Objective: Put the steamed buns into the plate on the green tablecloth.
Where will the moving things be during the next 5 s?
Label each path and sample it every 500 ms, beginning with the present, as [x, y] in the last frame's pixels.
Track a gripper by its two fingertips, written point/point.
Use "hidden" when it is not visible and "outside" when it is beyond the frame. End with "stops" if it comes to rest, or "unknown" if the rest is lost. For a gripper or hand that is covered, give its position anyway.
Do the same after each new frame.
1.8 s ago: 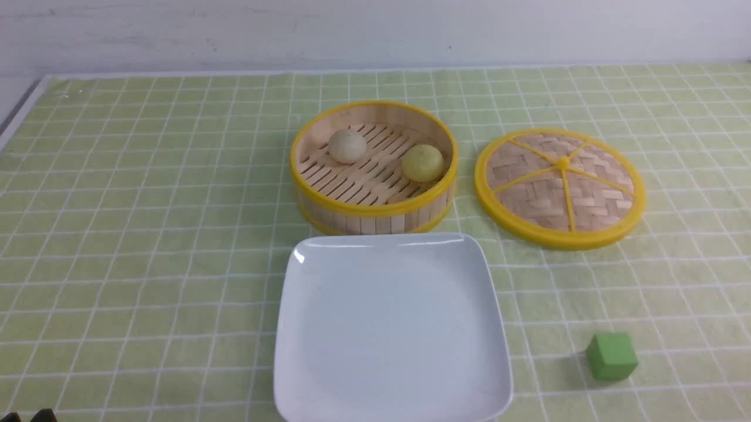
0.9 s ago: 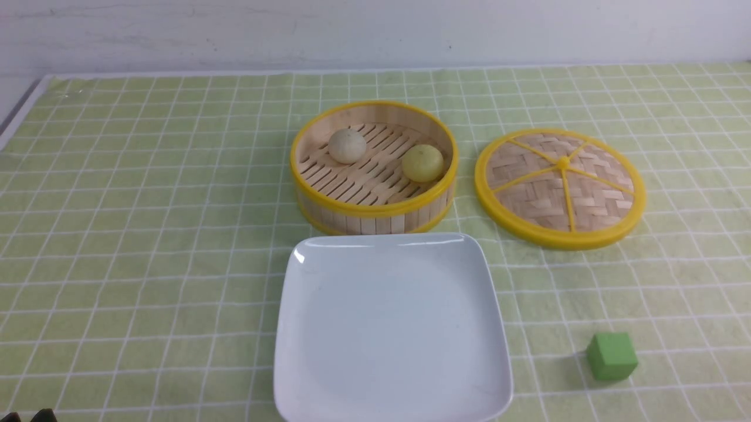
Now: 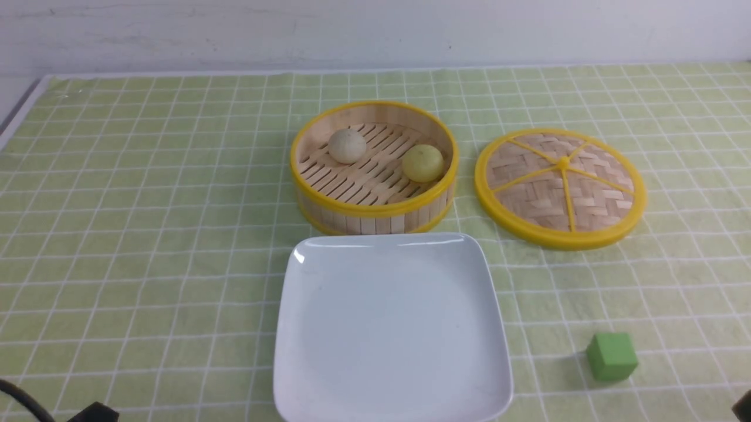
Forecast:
yellow steamed bun: [422, 163] [422, 163] [422, 163] [422, 163] [436, 158] [449, 188] [443, 278] [432, 317] [428, 320] stops
robot's left gripper: outside/[99, 418] [44, 397]/[44, 396] outside outside outside outside outside [45, 419]/[81, 403] [195, 278]/[195, 278] [293, 150]/[326, 143] [333, 127]/[366, 124]
robot's right gripper: [749, 408]/outside outside [571, 254]/[576, 253] [429, 151]/[450, 144] [413, 158]/[420, 156] [445, 110]/[448, 110] [423, 301]/[437, 294] [527, 176]/[532, 173] [699, 358]/[699, 358] [708, 386]/[709, 386] [704, 381]/[705, 380]

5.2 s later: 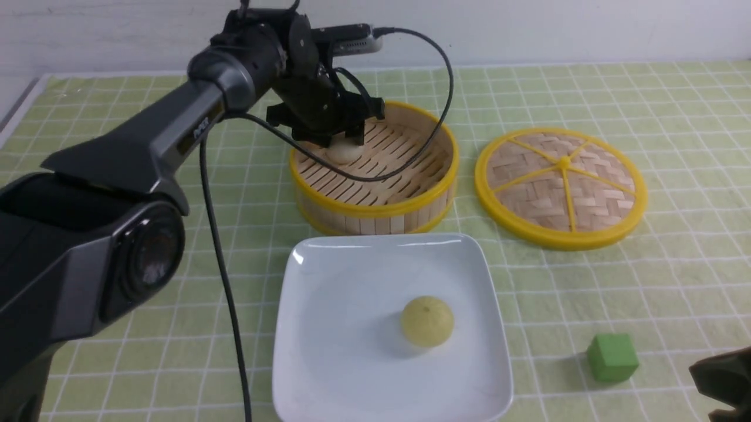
off-white steamed bun: [346, 145] [329, 117] [319, 133] [344, 283] [350, 333] stops
robot's left gripper: [331, 138]/[362, 136] [335, 145]/[337, 145] [284, 91]/[287, 91] [334, 305]/[356, 307] [319, 266]/[369, 268] [336, 250]/[341, 250] [338, 250]/[338, 250] [338, 251]/[339, 251] [328, 264]/[329, 264] [291, 223]/[293, 224] [103, 303]/[106, 304]
robot's right gripper: [701, 377]/[704, 376] [700, 379]/[704, 376] [700, 388]/[705, 385] [699, 386]/[706, 383] outside outside outside outside outside outside outside

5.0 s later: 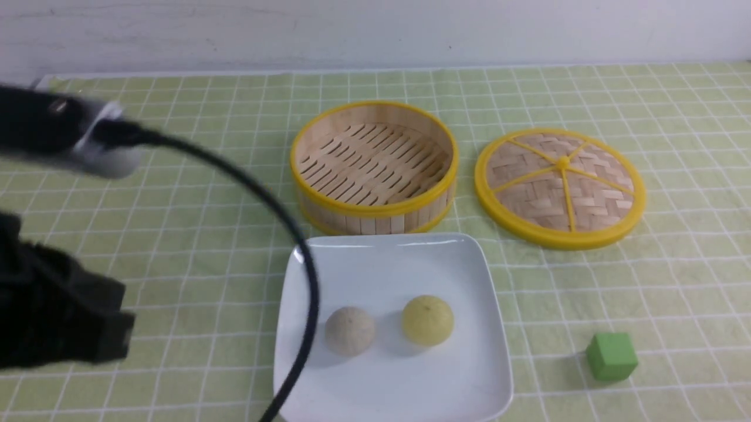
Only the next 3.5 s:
robot's left gripper: [106, 292]/[108, 292] [173, 321]/[175, 322] [173, 353]/[177, 354] [32, 388]/[39, 388] outside stops

